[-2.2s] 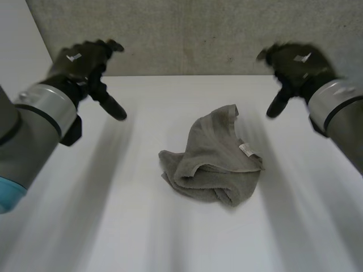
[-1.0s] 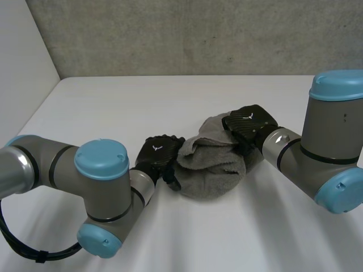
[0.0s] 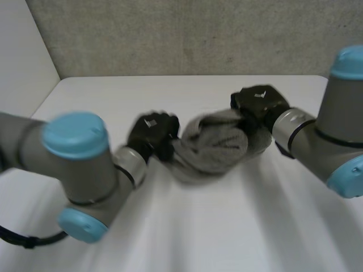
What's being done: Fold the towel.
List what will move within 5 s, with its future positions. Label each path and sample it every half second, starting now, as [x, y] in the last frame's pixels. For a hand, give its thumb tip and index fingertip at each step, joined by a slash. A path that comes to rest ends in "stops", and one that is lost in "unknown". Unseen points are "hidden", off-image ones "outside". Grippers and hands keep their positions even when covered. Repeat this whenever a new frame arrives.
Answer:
gray towel: [217, 145] [209, 120] [218, 174] [211, 175] [192, 175] [174, 176] [161, 176] [159, 176] [159, 176] [159, 174] [156, 169]
left robot hand: [167, 157]/[175, 142] [116, 90]/[121, 70] [135, 133]/[142, 93] [152, 200]/[172, 182] [126, 170]/[140, 143] [101, 141]/[108, 103] [89, 154]/[96, 106] [105, 217]/[121, 160] [125, 235]/[142, 184] [121, 223]/[134, 181] [120, 219]/[131, 183]
right robot hand: [248, 127]/[234, 108] [267, 125]/[251, 100] [263, 169]/[236, 138] [245, 189]/[219, 171] [240, 190]/[214, 170] [235, 191]/[209, 169] [235, 206]/[207, 180] [230, 235]/[200, 202] [213, 248]/[184, 209] [210, 247]/[185, 210] [218, 222]/[196, 188]

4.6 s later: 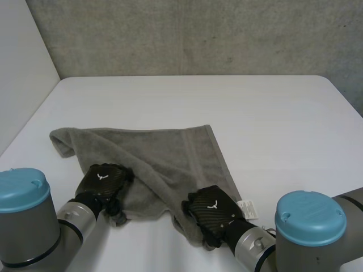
gray towel: [159, 174] [155, 168] [155, 161] [164, 144] [187, 146] [189, 173] [194, 179] [200, 176] [174, 151] [171, 69] [173, 51]
left robot hand: [120, 221]/[132, 180] [120, 218]/[130, 184] [120, 213]/[130, 183] [111, 184]/[122, 162] [94, 136]/[104, 124] [98, 168]/[109, 147] [102, 188]/[111, 164] [103, 188]/[110, 167] [77, 134]/[93, 112] outside outside
right robot hand: [209, 246]/[185, 210] [221, 216]/[199, 182] [237, 185]/[220, 156] [252, 136]/[238, 112] [263, 104]/[243, 85] [260, 133]/[240, 117] [260, 140]/[243, 123] [268, 130]/[252, 113] [279, 111]/[256, 95] outside outside

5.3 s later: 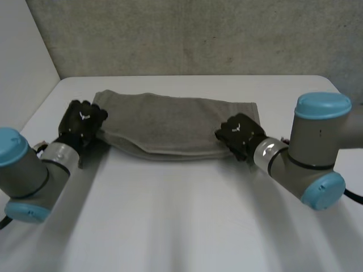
gray towel: [173, 127] [176, 131] [177, 135] [180, 143] [181, 147] [181, 147] [180, 144] [178, 139] [178, 135] [177, 167] [187, 168]
left robot hand: [90, 147]/[105, 118] [83, 163]/[101, 136] [77, 167]/[92, 139] [74, 169]/[90, 141] [74, 170]/[90, 142] [75, 170]/[91, 143] [75, 171]/[91, 143] [75, 172]/[91, 144] [70, 170]/[87, 141] [47, 182]/[70, 147] [79, 144]/[88, 131]
right robot hand: [240, 158]/[218, 137] [267, 166]/[249, 141] [276, 168]/[260, 143] [273, 185]/[254, 160] [264, 198]/[243, 172] [261, 202]/[241, 175] [265, 193]/[245, 167] [270, 182]/[252, 155] [280, 173]/[262, 146] [290, 203]/[259, 182] [273, 172]/[251, 159]

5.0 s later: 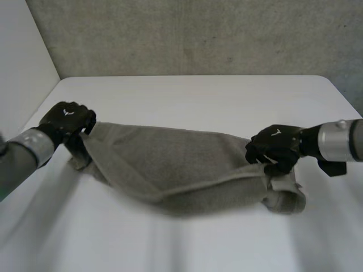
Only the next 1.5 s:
gray towel: [187, 168] [189, 161] [188, 158] [187, 158]
left robot hand: [79, 144]/[88, 131] [103, 128]/[116, 104] [104, 125]/[120, 86] [94, 118]/[109, 76]
right robot hand: [273, 172]/[251, 159] [269, 152]/[248, 133] [273, 132]/[248, 94] [278, 105]/[253, 58]

